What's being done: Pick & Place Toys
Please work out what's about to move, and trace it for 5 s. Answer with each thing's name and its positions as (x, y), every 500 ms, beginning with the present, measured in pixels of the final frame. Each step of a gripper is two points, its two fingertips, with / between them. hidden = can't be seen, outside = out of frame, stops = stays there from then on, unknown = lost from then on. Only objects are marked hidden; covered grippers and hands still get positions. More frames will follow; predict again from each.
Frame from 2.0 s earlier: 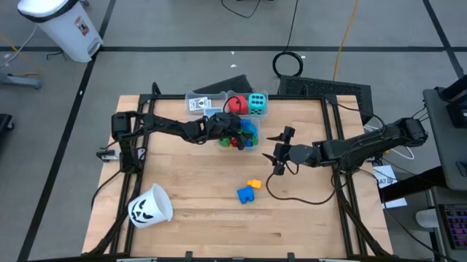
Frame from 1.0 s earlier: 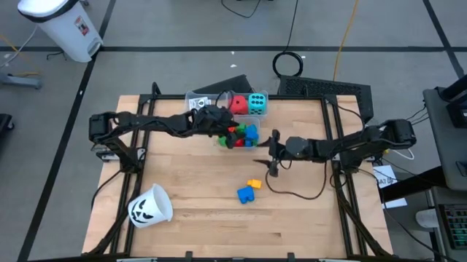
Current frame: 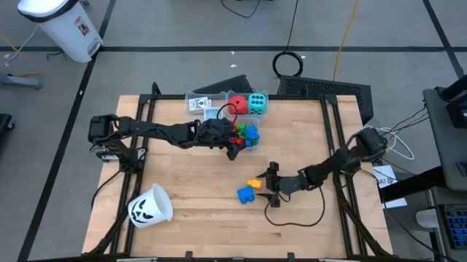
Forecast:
yellow toy block: (255, 183) (255, 182) (252, 171) (250, 160) (248, 148) (247, 146) (242, 137) (236, 128) (236, 132) (235, 136) (235, 138)
robot's left gripper: (239, 135)/(246, 145) (239, 135)/(246, 145) (242, 134)/(249, 144) (247, 139)/(253, 150) (249, 143)/(254, 155) (252, 147)/(254, 152) (249, 140)/(251, 144) (237, 130)/(241, 133) (233, 129)/(241, 136) (235, 129)/(242, 140) (234, 137)/(241, 151)
robot's right gripper: (257, 193)/(257, 178) (255, 186)/(255, 178) (255, 168)/(255, 164) (252, 150)/(253, 147) (248, 148)/(249, 144) (248, 147)/(249, 143) (249, 146)/(252, 140) (261, 143)/(264, 135) (262, 144)/(266, 135) (256, 155)/(260, 143) (248, 202)/(245, 189)

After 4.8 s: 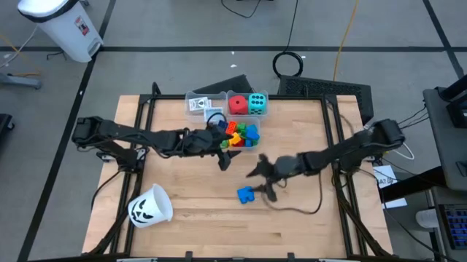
large blue toy block: (246, 194) (244, 193) (244, 187) (249, 183) (249, 183) (251, 180) (257, 159) (250, 152) (247, 147) (241, 129) (237, 127)
robot's left gripper: (234, 136)/(241, 150) (234, 139)/(241, 152) (233, 141)/(240, 155) (234, 141)/(242, 154) (234, 141)/(241, 155) (235, 142)/(242, 155) (249, 148)/(256, 159) (253, 149)/(258, 158) (254, 145)/(255, 149) (245, 127)/(248, 130) (240, 122)/(245, 126)
robot's right gripper: (249, 187)/(247, 175) (243, 204)/(240, 190) (244, 200)/(241, 185) (244, 189)/(243, 175) (247, 189)/(245, 177) (248, 187)/(246, 176) (252, 163)/(254, 153) (244, 157)/(246, 147) (246, 160)/(251, 143) (263, 153)/(270, 135) (267, 149)/(276, 131)

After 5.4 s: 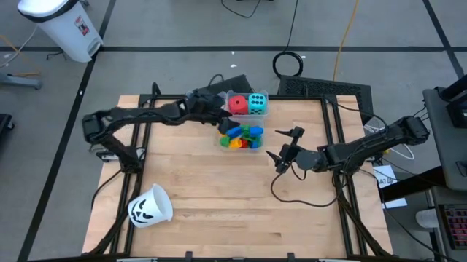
robot's left gripper: (233, 116)/(241, 125) (203, 113)/(207, 126) (185, 125)/(188, 139) (181, 128)/(185, 141) (177, 124)/(183, 137) (179, 128)/(184, 140) stops
robot's right gripper: (267, 149)/(276, 131) (277, 147)/(285, 127) (282, 158)/(285, 138) (292, 155)/(295, 138) (297, 156)/(300, 139) (294, 160)/(295, 142) (293, 166)/(293, 147) stops

